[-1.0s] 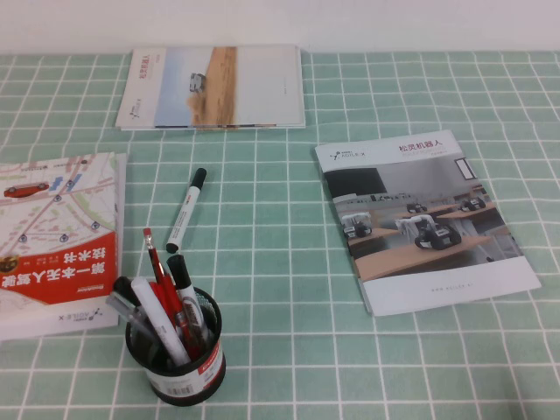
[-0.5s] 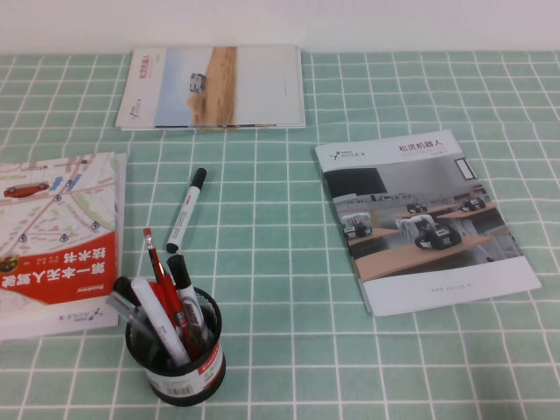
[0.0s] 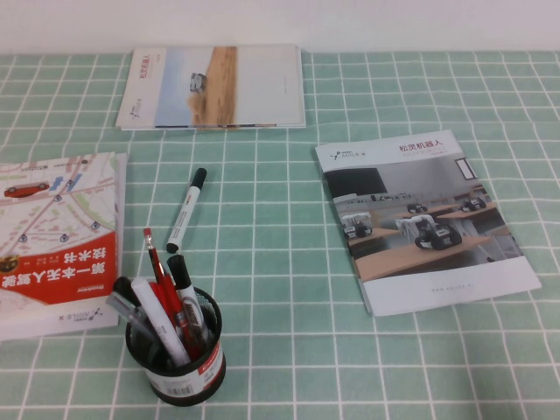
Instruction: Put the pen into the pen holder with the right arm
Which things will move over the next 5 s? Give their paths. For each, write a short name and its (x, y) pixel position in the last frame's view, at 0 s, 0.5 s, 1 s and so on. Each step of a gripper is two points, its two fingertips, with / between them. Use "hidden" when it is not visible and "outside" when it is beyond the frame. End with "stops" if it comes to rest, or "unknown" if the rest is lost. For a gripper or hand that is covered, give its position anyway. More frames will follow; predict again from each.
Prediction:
white marker pen with black cap: (187, 210) (187, 210) (187, 210) (187, 210) (187, 210) (187, 210) (187, 210) (207, 213) (241, 192) (274, 177) (263, 191)
robot's right gripper: outside outside (480, 249)/(480, 249) (284, 200)/(284, 200) (187, 187)/(204, 185) (170, 200)/(197, 195) (177, 206)/(202, 201) (204, 217)/(214, 214) (233, 199)/(243, 195) (268, 182)/(280, 178) (280, 192)/(291, 185)

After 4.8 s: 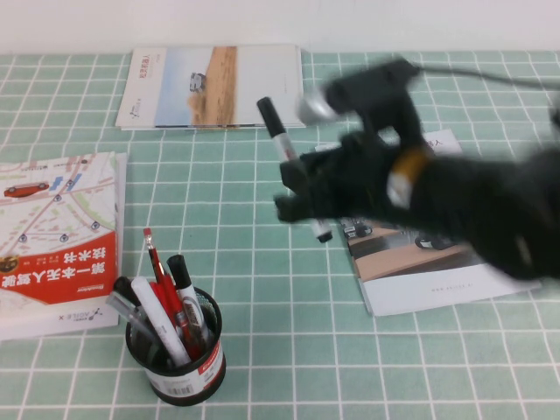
white marker pen with black cap: (294, 170) (217, 223) (157, 270) (166, 288) (174, 306) (181, 320) stops
robot's right gripper: (285, 169)/(297, 165) (209, 226)/(220, 215) (150, 278)/(160, 265) (154, 301)/(162, 289) (153, 312)/(173, 285) (232, 289)/(236, 283) (416, 328)/(416, 328) (498, 322)/(498, 322) outside outside outside

